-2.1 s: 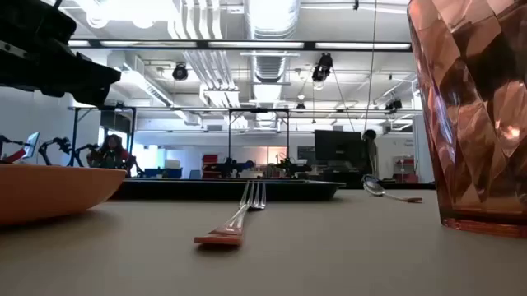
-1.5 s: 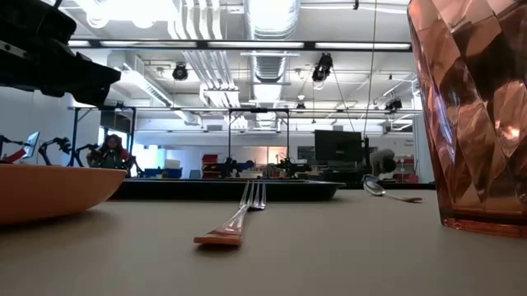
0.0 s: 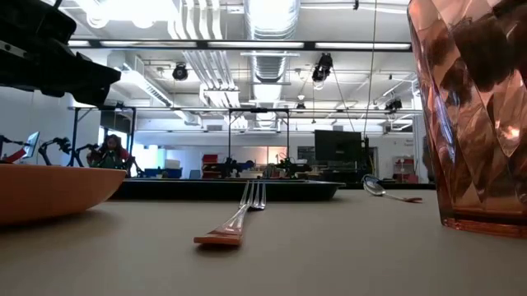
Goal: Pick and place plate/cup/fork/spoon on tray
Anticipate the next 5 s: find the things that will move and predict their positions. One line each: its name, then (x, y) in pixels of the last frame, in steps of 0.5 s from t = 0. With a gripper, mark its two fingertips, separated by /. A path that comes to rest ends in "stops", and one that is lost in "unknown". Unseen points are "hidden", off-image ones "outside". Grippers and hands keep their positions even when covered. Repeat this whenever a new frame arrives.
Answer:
orange plate: (45, 193) (45, 193) (45, 193) (45, 193) (45, 193) (45, 193) (45, 193) (45, 193) (45, 193) (49, 178) (59, 167)
robot's left gripper: (118, 81)/(118, 81) (118, 81)/(118, 81) (126, 79)/(126, 79) (136, 43)/(136, 43) (131, 41)/(131, 41) outside outside (110, 12)/outside (55, 111)/(55, 102) (17, 153)/(6, 150) outside
robot's right gripper: (420, 55)/(420, 55) (404, 54)/(404, 54) (404, 54)/(404, 54) (403, 56)/(403, 56) (403, 58)/(403, 58) (405, 42)/(405, 42) outside outside outside stops

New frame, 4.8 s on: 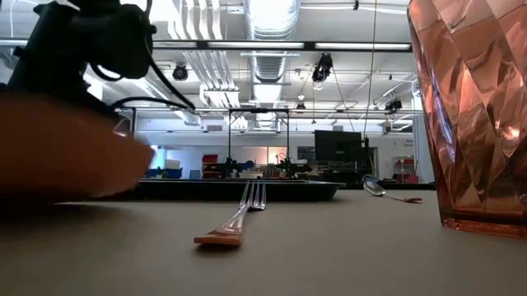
orange plate: (56, 151) (68, 194) (95, 190) (164, 108) (174, 130) (171, 170) (175, 178) (168, 179) (174, 179) (179, 179) (179, 179)
robot's left gripper: outside (6, 186)/(0, 185) (46, 166)/(46, 166) (123, 89)/(123, 89) (122, 114)/(122, 114) (118, 170)/(119, 170) (116, 180)/(116, 180) (107, 182)/(108, 182) (119, 165)/(132, 161) (157, 123)/(168, 114) (170, 83)/(178, 70)

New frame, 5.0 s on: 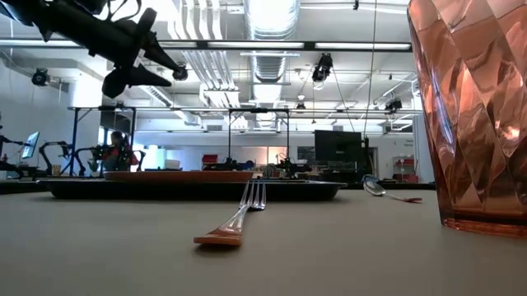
pink faceted cup: (481, 111) (481, 111) (481, 111) (481, 111) (481, 111) (481, 111) (481, 111) (475, 111) (459, 109) (415, 95) (290, 46)
robot's left gripper: (170, 83)/(178, 71) (171, 86)/(179, 74) (170, 84)/(178, 72) (170, 80)/(177, 68) (165, 65)/(170, 52) (159, 72)/(163, 59) (160, 69)/(165, 56) (163, 63)/(167, 49) stops
robot's right gripper: outside outside (369, 3)/(374, 11) (371, 46)/(380, 51) (368, 93)/(379, 99) (335, 60)/(345, 74) outside/(451, 1) (467, 3)/(467, 27) (469, 35)/(463, 58) (419, 57)/(419, 58) (299, 5)/(300, 5)

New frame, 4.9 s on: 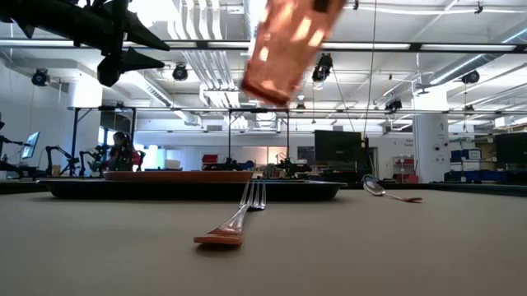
pink faceted cup: (291, 39) (284, 72) (282, 119) (287, 141) (287, 144) (288, 145) (284, 147) (285, 149) (282, 149) (290, 150) (292, 150)
robot's right gripper: (318, 11)/(318, 11) (293, 52)/(293, 52) (290, 108)/(290, 108) (300, 126)/(300, 126) (299, 131)/(299, 131) (299, 132)/(299, 132) (296, 131)/(297, 131) (294, 130)/(297, 132) (285, 118)/(291, 121) (304, 93)/(310, 97) (323, 59)/(330, 65)

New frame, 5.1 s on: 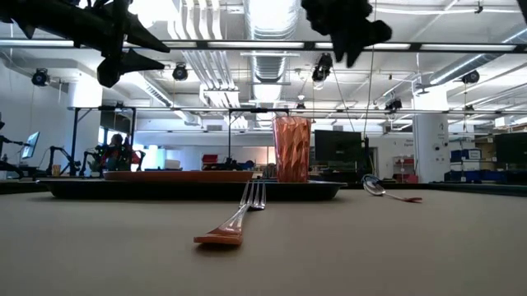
orange plate: (179, 179) (179, 179) (179, 179) (179, 179) (179, 179) (179, 179) (179, 179) (179, 179) (186, 179) (204, 179) (217, 179)
metal spoon: (388, 193) (388, 193) (388, 193) (388, 193) (392, 194) (379, 182) (342, 147) (309, 108) (298, 91) (298, 88) (297, 86)
robot's left gripper: (163, 66)/(168, 52) (165, 63)/(168, 49) (165, 63)/(168, 48) (165, 62)/(168, 47) (165, 62)/(168, 47) (165, 62)/(168, 47) (133, 116)/(139, 110) (112, 156)/(112, 156) (111, 183)/(111, 183) (156, 176)/(156, 176) (143, 173)/(143, 173)
robot's right gripper: (336, 65)/(344, 70) (359, 128)/(371, 131) (370, 175)/(381, 177) (373, 190)/(383, 191) (383, 202)/(384, 202) (366, 180)/(366, 180) (337, 151)/(337, 151) (296, 98)/(296, 98) (291, 86)/(291, 86) (290, 85)/(290, 85) (290, 81)/(290, 81)

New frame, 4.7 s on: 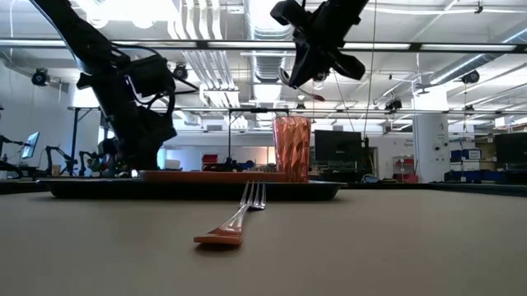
orange plate: (212, 179) (219, 179) (226, 179) (231, 179) stops
metal spoon: (297, 87) (297, 86) (297, 84) (276, 81) (223, 77) (176, 87) (146, 117) (142, 139) (135, 166) (152, 173) (152, 176)
robot's left gripper: (156, 180)/(156, 180) (142, 174)/(142, 174) (163, 178)/(163, 178) (158, 177)/(158, 177) (115, 133)/(115, 133) (114, 112)/(114, 112) (114, 111)/(114, 111) (115, 114)/(115, 114) stops
robot's right gripper: (290, 84)/(290, 84) (290, 81)/(290, 81) (289, 80)/(289, 80) (287, 79)/(287, 79) (237, 72)/(237, 72) (169, 78)/(169, 78) (156, 103)/(156, 103) (153, 127)/(153, 127) (146, 154)/(146, 154) (160, 161)/(160, 161) (159, 163)/(159, 163)

